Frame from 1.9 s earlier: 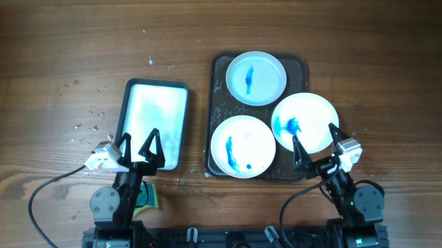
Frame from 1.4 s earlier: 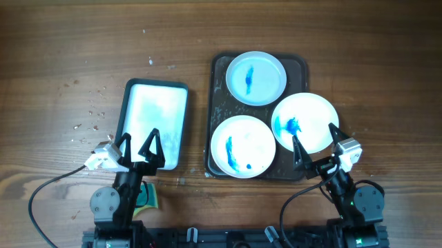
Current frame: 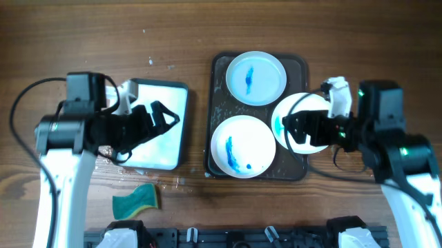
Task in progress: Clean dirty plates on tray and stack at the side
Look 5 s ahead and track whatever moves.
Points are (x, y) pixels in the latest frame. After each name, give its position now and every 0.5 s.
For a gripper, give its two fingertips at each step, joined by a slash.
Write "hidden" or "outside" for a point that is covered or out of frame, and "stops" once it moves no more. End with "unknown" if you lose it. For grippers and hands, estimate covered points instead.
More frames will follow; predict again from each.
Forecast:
green and yellow sponge: (136, 202) (136, 202) (136, 202) (136, 202) (136, 202) (138, 195) (149, 158) (146, 138) (154, 118) (182, 122) (227, 135)
robot's left gripper: (148, 133)/(177, 119) (143, 137)/(171, 128) (165, 144)/(165, 144) (138, 121)/(158, 113) (144, 149)/(161, 141) (145, 200)/(163, 186) (147, 193)/(147, 193) (152, 134)/(154, 131) (136, 125)/(159, 119) (154, 127)/(154, 127) (232, 146)/(232, 146)
robot's right gripper: (285, 121)/(309, 119) (272, 153)/(274, 154) (274, 150)/(274, 150) (274, 151)/(274, 151) (274, 153)/(275, 153) (273, 154)/(275, 154) (273, 155)/(276, 155) (271, 151)/(275, 152) stops

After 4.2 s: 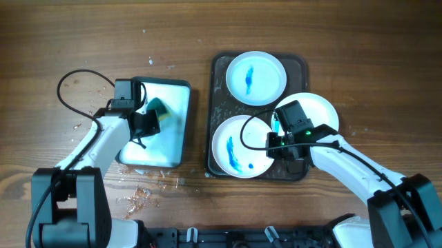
white plate with long blue streak: (243, 147) (245, 146) (247, 146) (241, 152) (240, 151) (242, 147) (238, 142) (235, 138) (236, 138) (219, 134) (189, 114)
green and yellow sponge: (155, 114) (200, 127) (245, 140) (239, 151) (230, 148) (243, 146) (234, 144) (222, 136) (221, 127) (151, 136) (151, 141)
robot's left gripper: (146, 127)/(152, 126) (185, 125)/(185, 125) (246, 150)/(246, 149) (249, 165)/(250, 165) (205, 154)/(205, 154) (261, 158)/(262, 157) (218, 161)/(218, 161) (254, 143)/(254, 143) (214, 136)/(214, 136) (148, 145)/(148, 145) (111, 139)/(141, 118)
robot's right gripper: (269, 149)/(275, 149) (269, 149)/(275, 149) (270, 149)/(277, 150) (270, 151)/(277, 152) (261, 150)/(267, 150) (271, 142)/(271, 142) (266, 146)/(266, 146) (268, 144)/(268, 144) (267, 145)/(267, 145) (253, 122)/(254, 122) (221, 98)/(222, 98)

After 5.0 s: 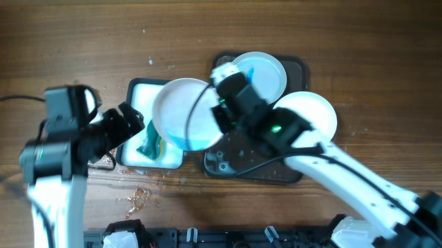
white plate with long blue streak: (189, 114) (170, 102) (233, 93) (316, 84) (352, 103) (343, 112) stops
white plate with blue blot: (303, 121) (303, 121) (303, 121) (303, 121) (303, 121) (303, 121) (275, 133) (248, 145) stops
green and yellow sponge: (151, 141) (154, 139) (155, 139) (156, 139) (156, 138) (156, 138) (156, 138) (157, 139) (159, 140) (161, 147) (187, 131)
robot's left gripper: (111, 139)/(141, 118) (97, 151)/(131, 131) (96, 152)/(131, 131) (96, 152)/(131, 131) (101, 147)/(135, 128) (104, 146)/(137, 128) (108, 147)/(141, 129) (139, 149)/(173, 136) (162, 154)/(166, 152) (162, 141)/(163, 141) (175, 116)/(176, 116)
robot's right gripper: (221, 98)/(222, 98) (179, 91)/(179, 91) (183, 87)/(184, 87) (331, 78)/(331, 78) (390, 137)/(390, 137) (342, 109)/(365, 121) (327, 133)/(327, 134) (284, 135)/(292, 137) (291, 125)/(304, 126) (291, 126)/(304, 127) (275, 138)/(288, 139)

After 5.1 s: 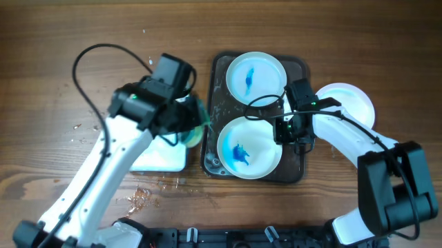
white plate with blue blot: (249, 147) (244, 143) (243, 140) (239, 136) (242, 137) (240, 137) (256, 135) (275, 121) (245, 118) (183, 101) (193, 88)
green and yellow sponge: (194, 127) (239, 147) (253, 149) (223, 141) (227, 144) (201, 138) (160, 143) (163, 143) stops
robot's left gripper: (193, 119)/(193, 119) (241, 147)/(241, 147) (244, 136)/(244, 136) (209, 140)/(209, 140) (257, 147)/(258, 147) (205, 127)/(205, 126) (153, 137)/(166, 131) (140, 128)/(164, 116) (135, 132)/(169, 116) (69, 159)/(94, 123) (68, 160)/(92, 124)
robot's right gripper: (275, 139)/(283, 140) (273, 142)/(274, 142) (272, 144)/(272, 144) (267, 145)/(267, 145) (273, 145)/(273, 145) (269, 146)/(270, 146) (302, 128)/(303, 128) (300, 129)/(300, 129) (305, 113)/(306, 113) (203, 86)/(204, 85) (181, 76)/(181, 76)

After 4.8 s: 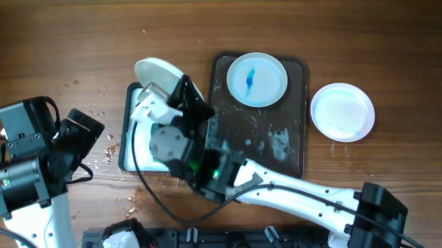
white plate with blue blot: (170, 86) (227, 92) (285, 97) (342, 103) (343, 107) (343, 112) stops
pale blue plate: (257, 80) (257, 80) (257, 80) (257, 80) (257, 80) (257, 80) (256, 84) (256, 98) (258, 127) (255, 136) (255, 136)
robot's left gripper: (68, 160)/(92, 124) (68, 160)/(92, 124) (68, 160)/(92, 124) (68, 160)/(92, 124) (104, 147)/(128, 116) (170, 140)/(205, 131) (165, 147)/(201, 138) (165, 147)/(201, 138) (190, 136)/(221, 131) (163, 147)/(191, 135) (155, 149)/(156, 149)
robot's right gripper: (185, 76)/(186, 76) (182, 77)/(182, 77) (279, 83)/(279, 82) (377, 114)/(377, 114) (340, 81)/(366, 94) (272, 91)/(292, 92) (278, 88)/(293, 89) (289, 96)/(289, 96) (285, 143)/(285, 143) stops

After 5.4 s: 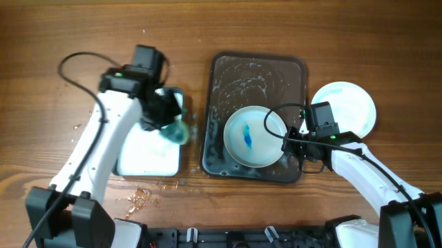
pale blue plate: (255, 136) (245, 140) (236, 143) (232, 145) (237, 147) (240, 147) (240, 147) (240, 147) (260, 135) (318, 99) (305, 97)
green and yellow sponge: (173, 128) (196, 136) (219, 143) (234, 148) (236, 148) (202, 145) (161, 142) (177, 139) (174, 132) stops
robot's left gripper: (173, 119)/(173, 119) (229, 146)/(229, 146) (271, 151)/(271, 151) (231, 133)/(231, 133) (265, 162)/(265, 162) (211, 125)/(211, 125) (140, 146)/(149, 143) (126, 151)/(163, 138) stops
robot's right gripper: (285, 144)/(286, 145) (281, 145)/(282, 145) (284, 146)/(285, 146) (283, 145)/(284, 146) (283, 145)/(284, 146) (284, 145)/(289, 146) (308, 143)/(311, 143) (286, 156)/(293, 156) (267, 154)/(267, 154) (347, 117)/(347, 117) (335, 108)/(335, 108)

